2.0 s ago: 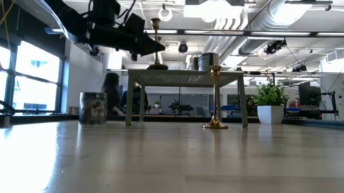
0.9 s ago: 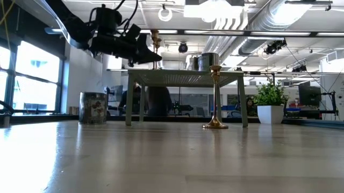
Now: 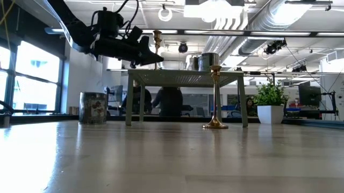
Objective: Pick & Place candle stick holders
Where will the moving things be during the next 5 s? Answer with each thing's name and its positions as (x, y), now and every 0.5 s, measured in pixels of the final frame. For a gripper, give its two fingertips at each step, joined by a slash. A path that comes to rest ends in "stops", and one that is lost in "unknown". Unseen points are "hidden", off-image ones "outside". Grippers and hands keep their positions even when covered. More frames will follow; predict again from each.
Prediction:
robot's left gripper: (162, 63)/(163, 62) (162, 65)/(163, 64) (162, 64)/(163, 63) (163, 63)/(164, 62) (161, 64)/(166, 60) (161, 65)/(166, 59) (160, 64)/(166, 58) (153, 64)/(159, 58) (138, 67)/(145, 63) (121, 71)/(127, 67) (110, 78)/(115, 74)

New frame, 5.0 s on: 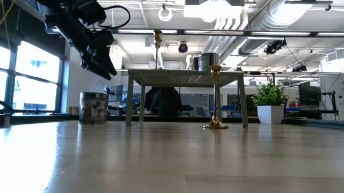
robot's left gripper: (110, 78)/(115, 74) (104, 81)/(109, 77) (101, 81)/(109, 79) (99, 80)/(108, 80) (93, 85)/(94, 83) (84, 85)/(76, 87) (93, 83)/(85, 84) (90, 89)/(87, 89) (93, 89)/(90, 86) (95, 95)/(92, 93) (97, 96)/(95, 94)

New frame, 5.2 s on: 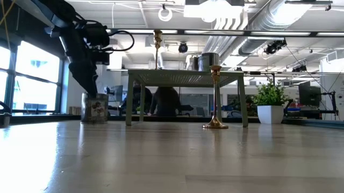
metal can with picture label: (95, 108) (94, 108) (94, 108) (94, 108) (94, 108) (95, 108) (96, 108) (98, 108) (100, 108) (107, 105) (106, 104)
robot's left gripper: (95, 95)/(93, 95) (95, 94)/(90, 95) (95, 90)/(90, 96) (97, 89)/(94, 95) (93, 92)/(93, 94) (92, 103)/(91, 105) (95, 108)/(96, 108) (98, 109)/(98, 105) (93, 118)/(95, 115) (102, 119)/(104, 116) (100, 119)/(101, 111)

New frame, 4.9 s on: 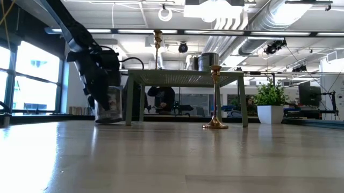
metal can with picture label: (109, 105) (102, 101) (101, 93) (103, 82) (105, 71) (111, 61) (121, 60) (149, 50) (171, 21) (183, 8) (188, 13)
robot's left gripper: (103, 119)/(104, 111) (99, 116)/(98, 101) (99, 109)/(91, 86) (95, 108)/(83, 81) (98, 103)/(79, 71) (119, 83)/(95, 50) (121, 83)/(97, 51) (158, 73)/(141, 61) (178, 34)/(164, 29) (190, 15)/(181, 13) (196, 22)/(187, 23)
robot's right gripper: outside outside outside outside outside outside outside outside outside outside/(215, 5) (204, 7)/(205, 19)

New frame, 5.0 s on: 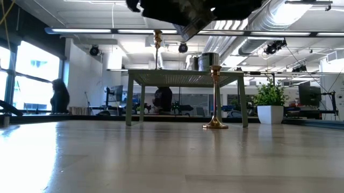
metal can with picture label: (188, 13) (187, 21) (187, 21) (189, 17) (193, 15) (193, 15) (193, 14) (194, 16) (197, 13) (199, 11) (202, 9)
robot's left gripper: (196, 22)/(187, 23) (197, 30)/(189, 31) (199, 28)/(190, 29) (200, 24)/(190, 24) (200, 25)/(190, 24) (200, 25)/(190, 25) (200, 25)/(190, 25) (200, 26)/(190, 26) (197, 30)/(190, 31) (196, 3)/(188, 13) outside
robot's right gripper: (204, 7)/(205, 19) (193, 28)/(198, 35) (192, 31)/(198, 37) (190, 23)/(194, 33) (189, 23)/(194, 33) (190, 21)/(193, 33) (189, 20)/(192, 32) (191, 24)/(193, 34) (193, 27)/(194, 36) (193, 29)/(195, 36) (205, 21)/(210, 23)

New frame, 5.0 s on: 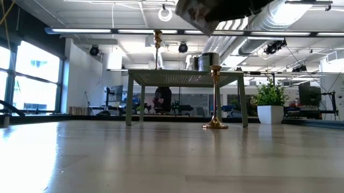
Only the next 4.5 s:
metal can with picture label: (202, 9) hidden hidden hidden hidden hidden (203, 17) (214, 36) (219, 52) (220, 55)
robot's left gripper: outside outside (148, 11)/(139, 2) (145, 46)/(135, 36) (148, 41)/(136, 28) (147, 40)/(134, 26) (143, 36)/(119, 16) (141, 42)/(117, 22) (143, 37)/(120, 18) (144, 38)/(120, 20)
robot's right gripper: (205, 21)/(210, 23) outside outside outside outside outside (200, 22)/(206, 34) (216, 37)/(220, 48) (219, 55)/(227, 64) (220, 59)/(228, 68)

